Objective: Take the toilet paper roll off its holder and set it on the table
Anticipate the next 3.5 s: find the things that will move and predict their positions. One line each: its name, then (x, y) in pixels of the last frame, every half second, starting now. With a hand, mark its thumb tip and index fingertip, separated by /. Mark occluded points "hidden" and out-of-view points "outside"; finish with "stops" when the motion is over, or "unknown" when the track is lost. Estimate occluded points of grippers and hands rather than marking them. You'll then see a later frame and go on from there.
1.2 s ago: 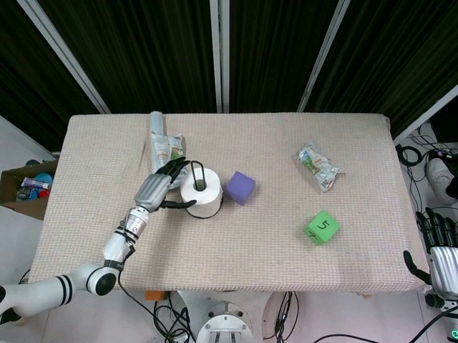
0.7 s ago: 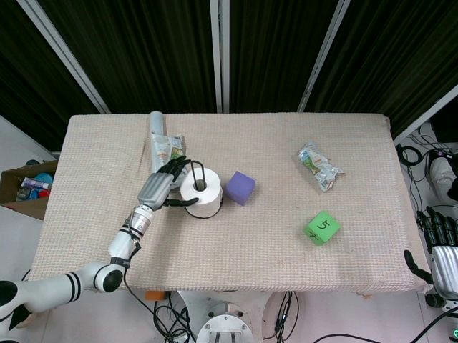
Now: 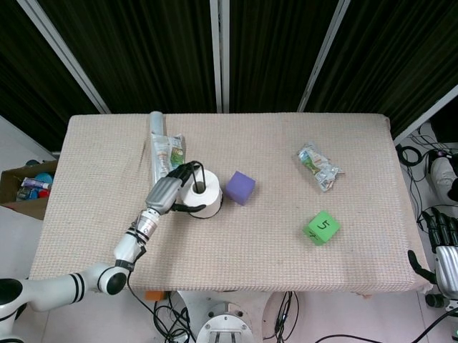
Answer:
white toilet paper roll: (202, 192) (203, 192) (203, 188) (196, 168) (174, 156) (143, 203) (151, 224) (147, 224)
black wire roll holder: (203, 190) (203, 190) (205, 189) (211, 185) (220, 182) stops
purple cube: (240, 188) (240, 188) (241, 187) (246, 185) (253, 184) stops
left robot hand: (205, 206)/(200, 165) (206, 210)/(202, 166) (204, 207)/(201, 162) (199, 189)/(190, 139) (177, 183)/(164, 125) (147, 226)/(142, 177) (157, 246)/(154, 199) (119, 262)/(110, 212)

